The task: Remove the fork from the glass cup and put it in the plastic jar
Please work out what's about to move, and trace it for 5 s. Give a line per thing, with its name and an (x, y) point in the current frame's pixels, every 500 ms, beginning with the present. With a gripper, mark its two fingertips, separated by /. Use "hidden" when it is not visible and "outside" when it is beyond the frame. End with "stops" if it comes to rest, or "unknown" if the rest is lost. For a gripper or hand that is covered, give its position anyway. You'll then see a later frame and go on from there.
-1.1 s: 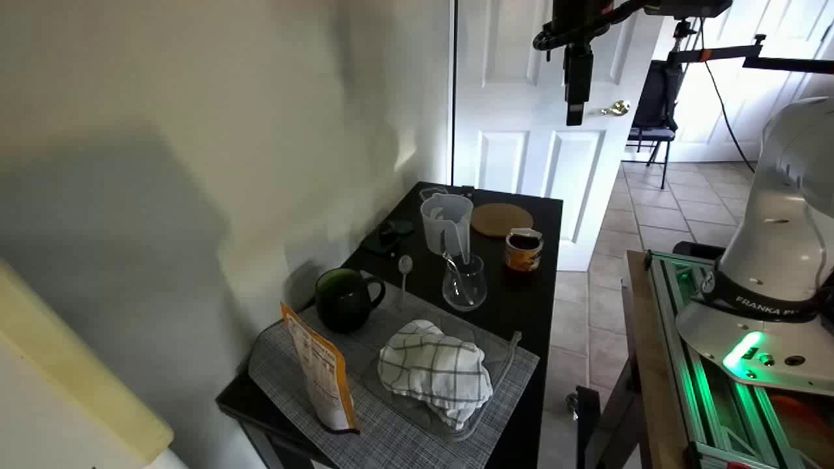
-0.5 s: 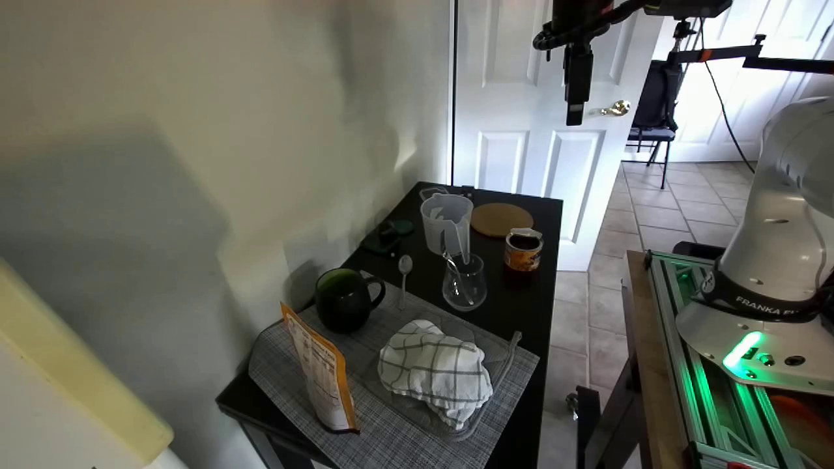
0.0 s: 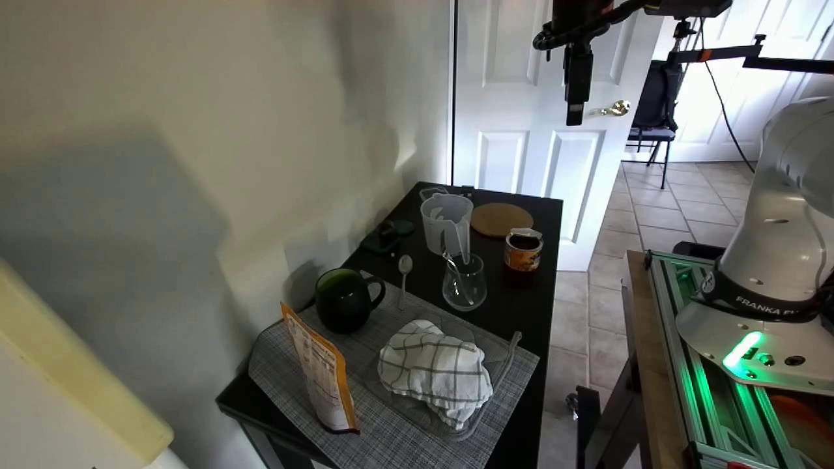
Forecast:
metal fork: (457, 276) (457, 276) (457, 276) (457, 276) (457, 276) (457, 276) (457, 276) (458, 276) (459, 276) (466, 274) (475, 264)
gripper: (571, 100)/(573, 123) (542, 124)/(548, 150) (503, 150)/(525, 171) (488, 157)/(515, 175) (455, 176)/(486, 195) (443, 223)/(483, 236) (436, 224)/(475, 235) (430, 218)/(465, 230) (435, 237)/(454, 243) (450, 244)/(451, 244) (453, 231)/(454, 232)

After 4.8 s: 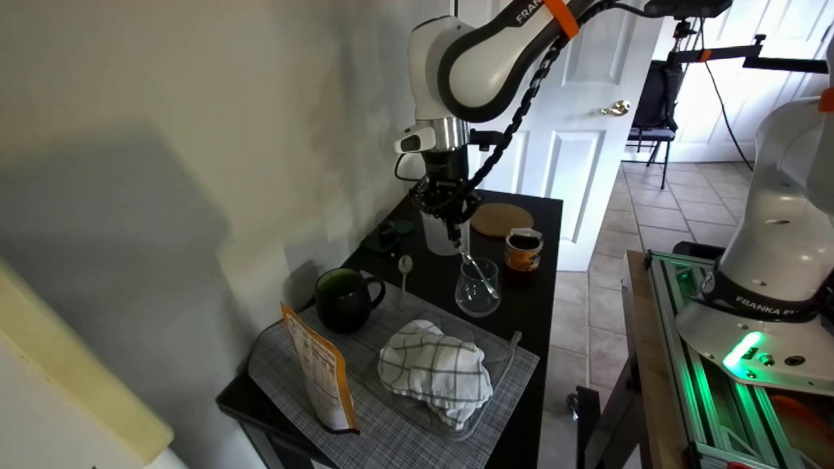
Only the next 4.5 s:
metal fork: (477, 271) (472, 253) (470, 219) (479, 169) (474, 162) (469, 155) (453, 179) (451, 197) (451, 213) (446, 219)
gripper: (454, 239)/(456, 239) (451, 218)/(452, 219) (451, 184)/(452, 185) (477, 130)/(477, 131) (489, 123)/(489, 124) (477, 115)/(477, 116) (462, 137)/(462, 137) (457, 166)/(457, 167) (463, 185)/(462, 187) (462, 135)/(452, 145)

